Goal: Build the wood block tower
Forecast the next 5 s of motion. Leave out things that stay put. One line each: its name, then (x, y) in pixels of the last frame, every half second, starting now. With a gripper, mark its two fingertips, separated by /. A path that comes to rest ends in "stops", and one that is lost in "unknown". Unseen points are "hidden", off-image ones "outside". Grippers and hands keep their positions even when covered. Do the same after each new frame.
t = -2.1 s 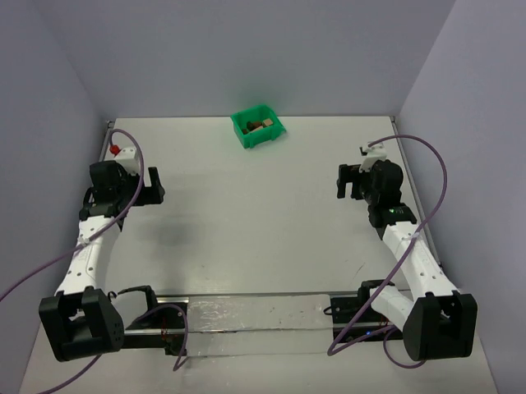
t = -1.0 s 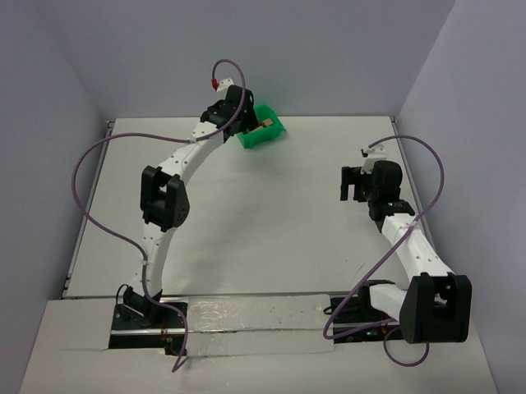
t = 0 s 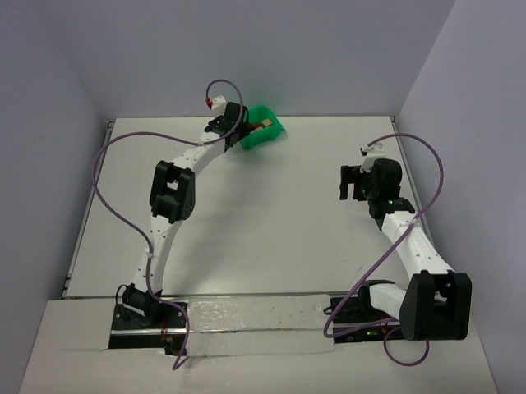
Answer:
green plastic bin: (258, 127) (245, 142) (222, 169) (213, 201) (217, 208) (219, 201) (219, 196) stops
long light wood plank: (256, 130) (242, 146) (217, 175) (206, 206) (224, 232) (241, 248) (248, 254) stops
light wood cube: (267, 122) (255, 138) (235, 168) (225, 203) (224, 211) hidden hidden hidden hidden hidden hidden
light wood cube: hidden hidden (221, 191) (217, 212) hidden hidden hidden hidden hidden hidden hidden
dark brown arch block: (251, 126) (238, 139) (214, 164) (208, 191) (216, 204) hidden hidden hidden hidden hidden hidden
red-brown wedge block: (257, 125) (244, 139) (222, 165) hidden hidden hidden hidden hidden hidden hidden hidden
dark brown cube: hidden hidden (219, 177) (218, 197) (219, 206) hidden hidden hidden hidden hidden hidden
small dark brown block: hidden hidden (219, 183) (217, 204) (216, 213) hidden hidden hidden hidden hidden hidden
left gripper: (243, 131)/(236, 135) (229, 143)/(223, 145) (203, 162)/(198, 161) (200, 187)/(195, 184) (210, 193)/(206, 192) (213, 188)/(209, 191) (213, 185)/(210, 190) (216, 186)/(213, 191) stops

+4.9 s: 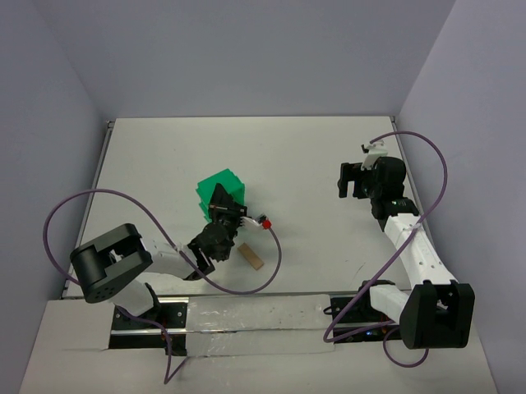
green plastic bin: (220, 194) (223, 192) (221, 191) (226, 129) (234, 114) (235, 125) (238, 127) stops
left gripper: (219, 184)/(215, 189) (221, 182)/(217, 187) (220, 181)/(216, 186) (212, 112)/(207, 113) (213, 105)/(208, 106) (214, 121)/(209, 121) (218, 125)/(213, 125) (221, 123)/(216, 123) (218, 106)/(205, 107) (186, 68)/(165, 71) (142, 92)/(115, 96)
right gripper: (342, 197)/(360, 198) (342, 197)/(360, 198) (342, 196)/(360, 197) (342, 196)/(360, 197) (341, 197)/(359, 198) (340, 198)/(358, 199) (340, 199)/(358, 199) (339, 199)/(358, 199) (340, 197)/(358, 197) (332, 197)/(350, 195) (296, 214)/(313, 205)

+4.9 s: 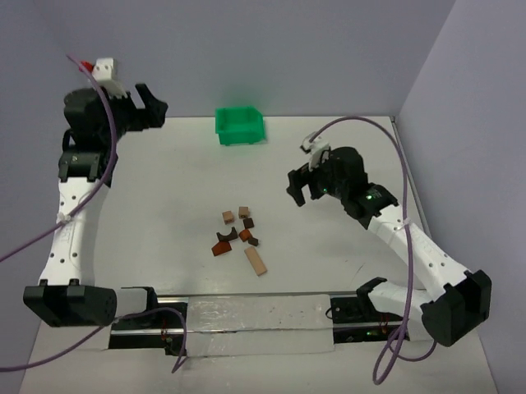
long light wood plank: (256, 260) (256, 260) (256, 260) (256, 260) (258, 259) (266, 211) (265, 212) (250, 224) (241, 232) (252, 221) (258, 212)
light wood cube: (243, 212) (243, 212) (243, 212) (243, 212) (243, 212) (243, 212) (242, 212) (233, 218) (224, 222) stops
light wood cube: (228, 217) (228, 217) (228, 217) (228, 217) (228, 217) (228, 217) (227, 217) (223, 218) (215, 220) stops
dark brown arch block: (227, 235) (227, 235) (227, 235) (227, 235) (227, 235) (227, 235) (227, 235) (227, 235) (215, 241) stops
orange-brown cube: (245, 235) (245, 235) (245, 235) (245, 235) hidden (245, 235) (245, 235) (244, 236) (237, 246) stops
dark brown cube: (248, 222) (248, 222) hidden hidden hidden (248, 222) (247, 223) (238, 227) (228, 236) stops
left gripper: (141, 85)/(113, 89) (146, 123)/(123, 127) (150, 144)/(130, 148) (150, 147)/(131, 151) (150, 147)/(131, 151) (154, 145)/(133, 148) (152, 134)/(132, 138) stops
right gripper: (301, 205)/(318, 197) (276, 248)/(293, 237) (258, 270)/(275, 258) (253, 271)/(268, 260) (256, 265)/(266, 259) (264, 218)/(275, 213) (263, 217)/(273, 212) (247, 229)/(258, 223) (238, 237)/(249, 232) (248, 223)/(259, 221) (252, 213)/(264, 213)

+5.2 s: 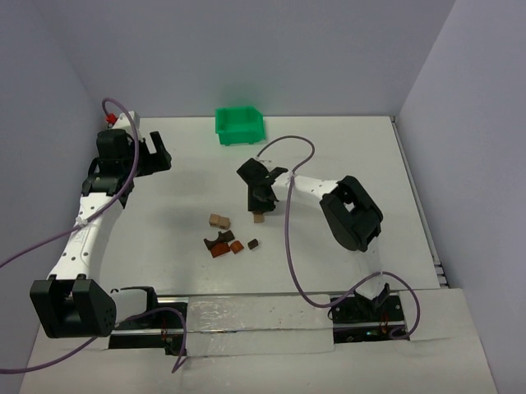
long light wood plank: (258, 210) (253, 201) stops
left gripper: (155, 132)/(134, 135) (155, 130)/(134, 134) (154, 130)/(134, 134) (156, 132)/(135, 135) (172, 144)/(152, 146) (200, 164)/(179, 165) (227, 185)/(205, 185) (234, 191)/(212, 190) (236, 194)/(215, 192) stops
right gripper: (251, 211)/(264, 211) (247, 203)/(259, 203) (244, 201)/(260, 201) (240, 204)/(265, 203) (245, 202)/(273, 199) (259, 192)/(283, 187) (272, 183)/(293, 175) (273, 186)/(295, 180) stops

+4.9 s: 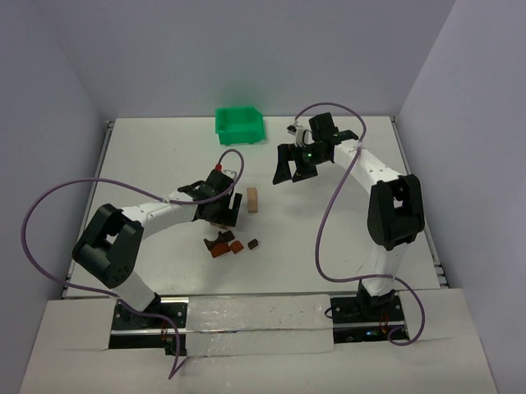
left gripper: (239, 194)/(217, 190) (239, 194)/(219, 190) (238, 195)/(219, 190) (238, 196)/(218, 191) (241, 197)/(218, 192) (239, 197)/(218, 192) (236, 196)/(216, 192) (251, 178)/(237, 167) (263, 174)/(255, 159) (266, 178)/(259, 163) (269, 182)/(262, 167)
right gripper: (275, 183)/(296, 181) (275, 183)/(296, 182) (276, 184)/(296, 183) (276, 184)/(296, 183) (277, 183)/(297, 182) (277, 183)/(297, 182) (277, 183)/(297, 182) (280, 185)/(300, 184) (297, 176)/(318, 175) (310, 172)/(331, 172) (310, 172)/(330, 172)

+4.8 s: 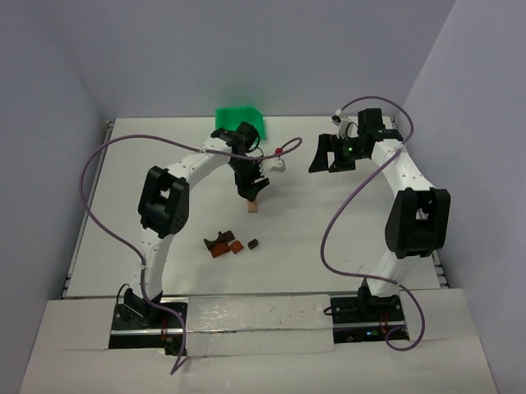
left gripper: (268, 181)/(261, 166) (270, 184)/(264, 168) (272, 186)/(267, 170) (272, 187)/(267, 171) (272, 188)/(267, 171) (271, 189)/(267, 172) (271, 193)/(267, 168) (275, 179)/(271, 153) (248, 150)/(233, 132) (193, 149)/(173, 144) (186, 177)/(167, 172)
right gripper: (310, 172)/(330, 172) (310, 172)/(330, 172) (309, 172)/(330, 172) (309, 172)/(330, 172) (309, 172)/(330, 172) (309, 172)/(330, 172) (309, 172)/(330, 172) (309, 172)/(330, 172) (308, 170)/(330, 167) (292, 204)/(309, 191) (276, 229)/(288, 215)

